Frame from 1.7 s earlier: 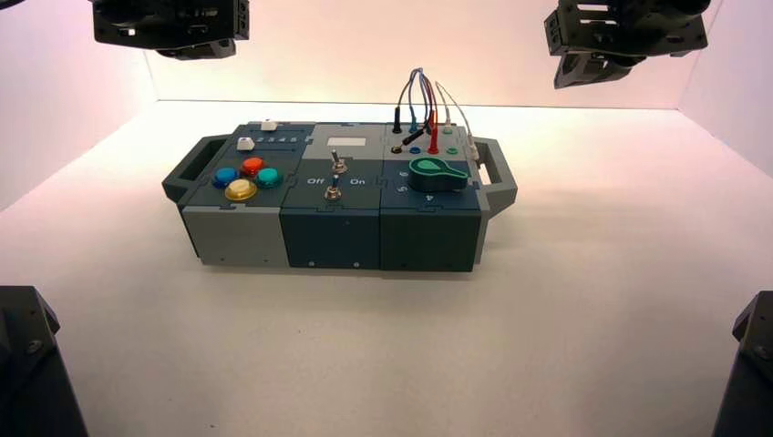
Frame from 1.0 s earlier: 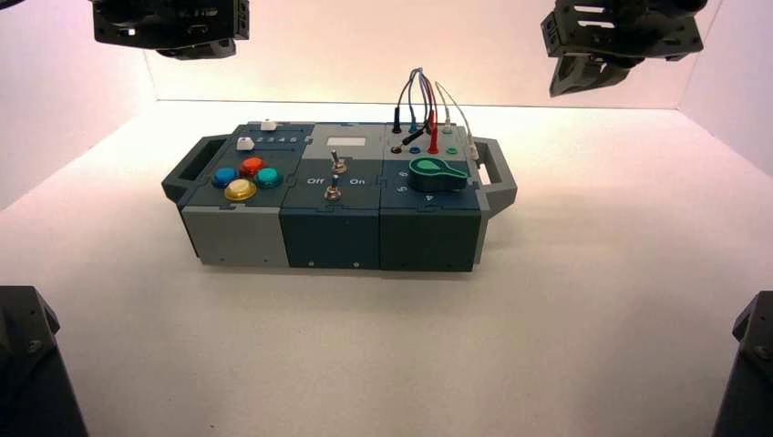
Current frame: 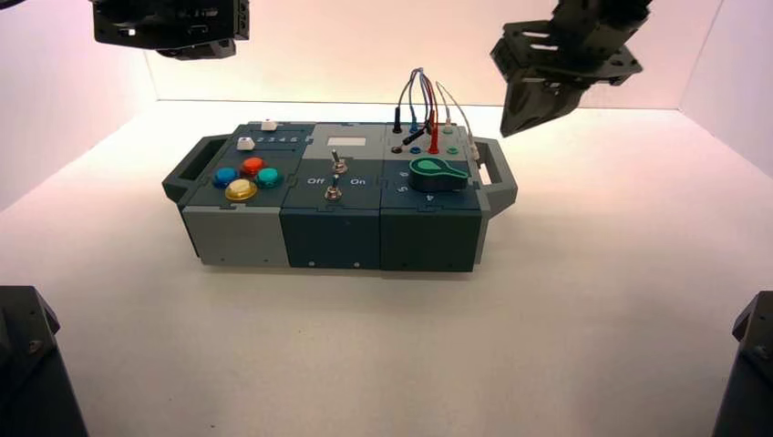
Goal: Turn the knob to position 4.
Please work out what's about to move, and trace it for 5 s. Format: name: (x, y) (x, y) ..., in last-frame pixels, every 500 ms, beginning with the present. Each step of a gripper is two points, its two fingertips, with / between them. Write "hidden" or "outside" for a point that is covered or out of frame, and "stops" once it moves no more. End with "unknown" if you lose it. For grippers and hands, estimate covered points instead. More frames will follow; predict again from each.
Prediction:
right gripper: (501, 133)/(505, 135) (482, 150)/(486, 153) (463, 168)/(468, 170) (451, 175)/(456, 177) (444, 177)/(449, 179) (440, 176)/(445, 179) (435, 176)/(440, 179) (432, 175)/(437, 177) (434, 172)/(439, 174) (446, 171)/(451, 173) (452, 181)/(457, 183)

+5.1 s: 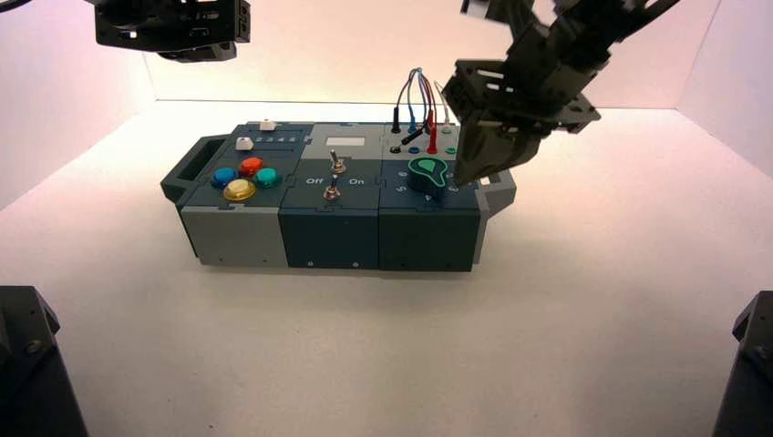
right gripper: (453, 183)/(458, 186) (448, 188)/(452, 191) (440, 192)/(445, 195) (429, 194)/(434, 196) (420, 191)/(425, 193) (405, 174)/(409, 177) (390, 163)/(395, 165) (392, 174)/(397, 176) (399, 181)/(404, 183) (397, 168)/(402, 170) (390, 141)/(395, 143)

